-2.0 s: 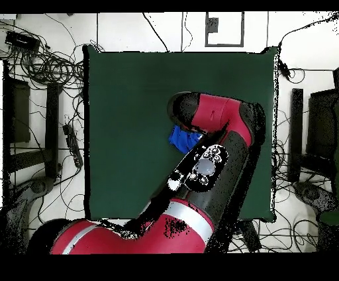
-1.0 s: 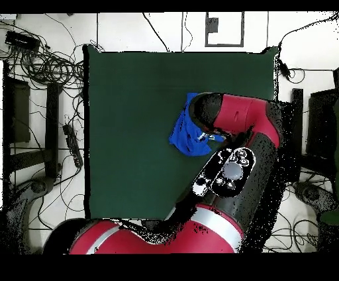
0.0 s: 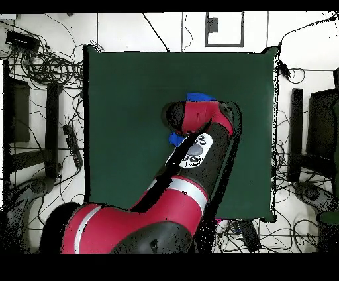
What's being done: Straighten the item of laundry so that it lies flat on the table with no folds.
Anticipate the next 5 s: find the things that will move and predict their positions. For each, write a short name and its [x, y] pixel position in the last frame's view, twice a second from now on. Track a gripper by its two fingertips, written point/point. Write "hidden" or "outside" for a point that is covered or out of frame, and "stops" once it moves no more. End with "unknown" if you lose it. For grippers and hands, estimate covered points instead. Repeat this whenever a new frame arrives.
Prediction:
blue shirt: [197, 126] [197, 126] [195, 124] [178, 111] [171, 109] [168, 111] [168, 111] [168, 111] [167, 112] [166, 113] [163, 115]
gripper: [215, 129]/[217, 138] [210, 133]/[212, 143] [202, 130]/[204, 140] [184, 115]/[186, 125] [172, 111]/[173, 122] [175, 120]/[177, 130] [182, 119]/[184, 129] [178, 126]/[180, 136] [172, 134]/[175, 143] [169, 134]/[171, 143] [163, 138]/[165, 147]

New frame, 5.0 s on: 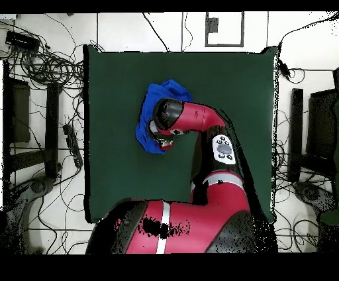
gripper: [162, 142]/[163, 148] [162, 149]/[162, 149] [172, 145]/[172, 145] [189, 125]/[189, 125] [181, 120]/[181, 120] [165, 125]/[165, 125] [156, 129]/[156, 129] [149, 127]/[149, 127] [130, 130]/[130, 130] [123, 133]/[123, 133] [126, 137]/[126, 137]

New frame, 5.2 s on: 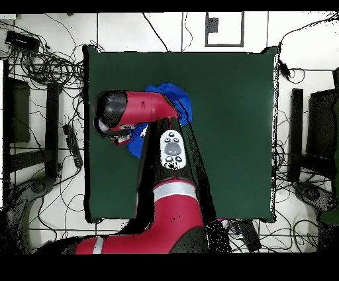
gripper: [123, 138]/[123, 138] [122, 133]/[122, 133] [156, 115]/[156, 115] [169, 113]/[169, 113] [169, 125]/[169, 125] [167, 126]/[167, 126] [164, 120]/[164, 120] [163, 121]/[163, 121] [161, 132]/[161, 132] [147, 139]/[147, 139] [135, 142]/[135, 142]

